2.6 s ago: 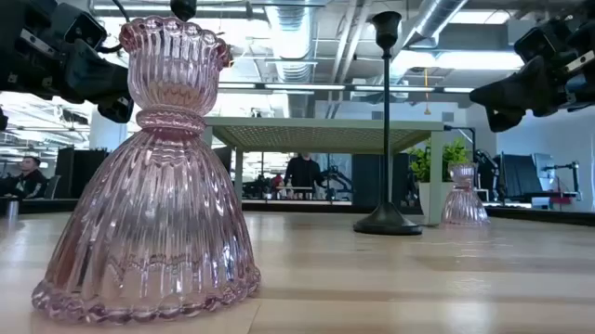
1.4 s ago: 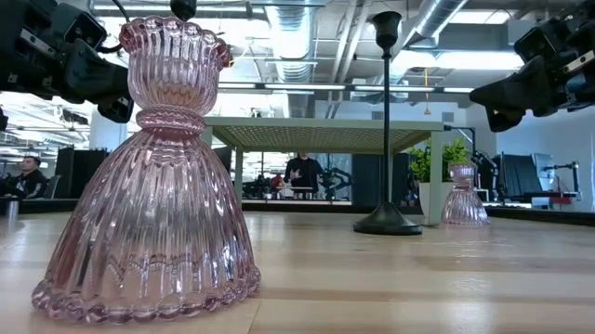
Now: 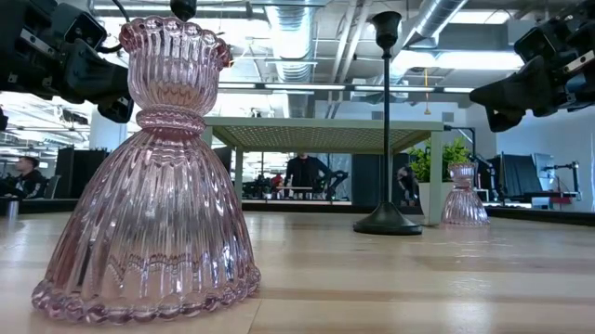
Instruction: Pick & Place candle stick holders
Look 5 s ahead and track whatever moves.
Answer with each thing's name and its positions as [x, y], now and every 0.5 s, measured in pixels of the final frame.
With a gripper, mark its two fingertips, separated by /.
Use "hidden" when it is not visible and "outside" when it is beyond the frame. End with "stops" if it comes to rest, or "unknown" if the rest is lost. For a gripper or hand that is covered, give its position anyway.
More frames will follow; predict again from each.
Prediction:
robot's left gripper: [150, 85]/[150, 85] [151, 83]/[150, 82] [151, 82]/[150, 82] [151, 82]/[150, 82] [151, 82]/[150, 82] [151, 82]/[150, 82] [151, 82]/[150, 82] [151, 80]/[151, 80] [152, 76]/[151, 76] [152, 75]/[152, 74] [163, 45]/[163, 45]

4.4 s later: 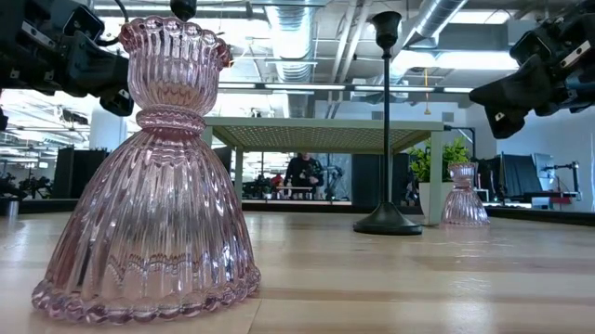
robot's left gripper: [152, 75]/[152, 74] [159, 44]/[159, 44] [166, 67]/[166, 67] [151, 102]/[151, 101] [151, 106]/[151, 106] [159, 103]/[159, 103] [147, 93]/[147, 93] [148, 97]/[147, 97] [147, 85]/[146, 84] [153, 97]/[139, 93] [176, 91]/[152, 82]

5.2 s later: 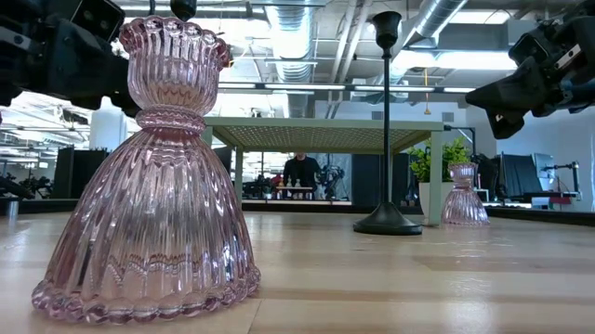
black metal candlestick holder: [179, 111] [179, 111] [180, 111] [192, 95] [214, 60] [238, 34] [260, 57] [271, 80] stops
robot's left gripper: [186, 88]/[162, 79] [209, 78]/[191, 67] [204, 75]/[198, 71] [215, 54]/[213, 51] [236, 8]/[236, 7] outside [271, 40]/[271, 39] [280, 64]/[281, 63] [278, 67]/[279, 66] [277, 71]/[279, 69] [276, 73]/[280, 67]

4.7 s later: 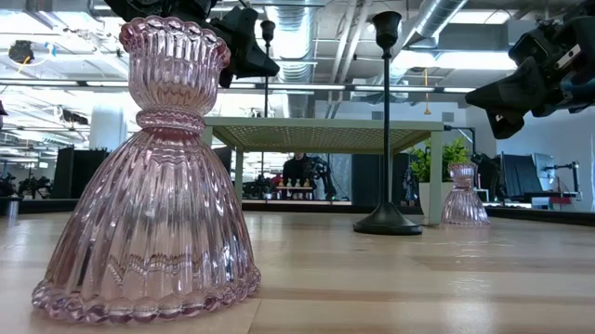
robot's left gripper: [277, 71]/[279, 68] [275, 73]/[280, 67] [262, 66]/[267, 58] [234, 47]/[238, 38] [212, 55]/[211, 54] [167, 61]/[167, 60] [164, 66]/[163, 66] [172, 49]/[171, 49] stops
robot's right gripper: [467, 100]/[467, 100] [467, 100]/[467, 100] [467, 100]/[467, 100] [467, 100]/[467, 100] [467, 99]/[467, 99] [467, 99]/[467, 99] [509, 79]/[509, 79] [535, 82]/[535, 82] outside outside outside

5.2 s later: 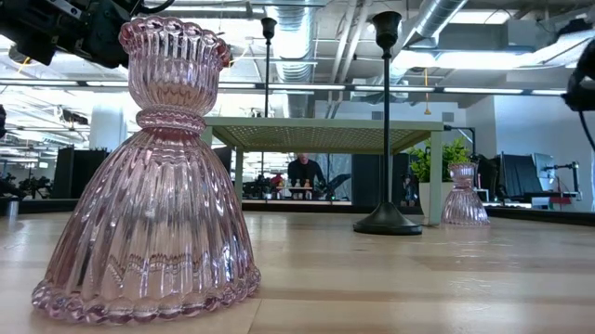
black metal candlestick holder: hidden hidden hidden hidden hidden hidden hidden hidden hidden [447, 25] [400, 22]

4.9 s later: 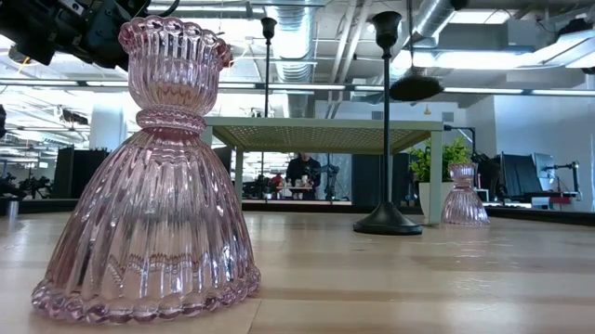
black metal candlestick holder: [411, 20] [356, 28] [324, 58] [319, 73] [318, 72] [320, 75] stops
robot's right gripper: outside outside [319, 35]/[319, 35] [313, 52]/[313, 52] [314, 51]/[314, 51] [315, 54]/[315, 54] [315, 55]/[316, 57] [314, 52]/[317, 58] [314, 52]/[320, 65] [336, 38]/[340, 52] [402, 34]/[399, 55]

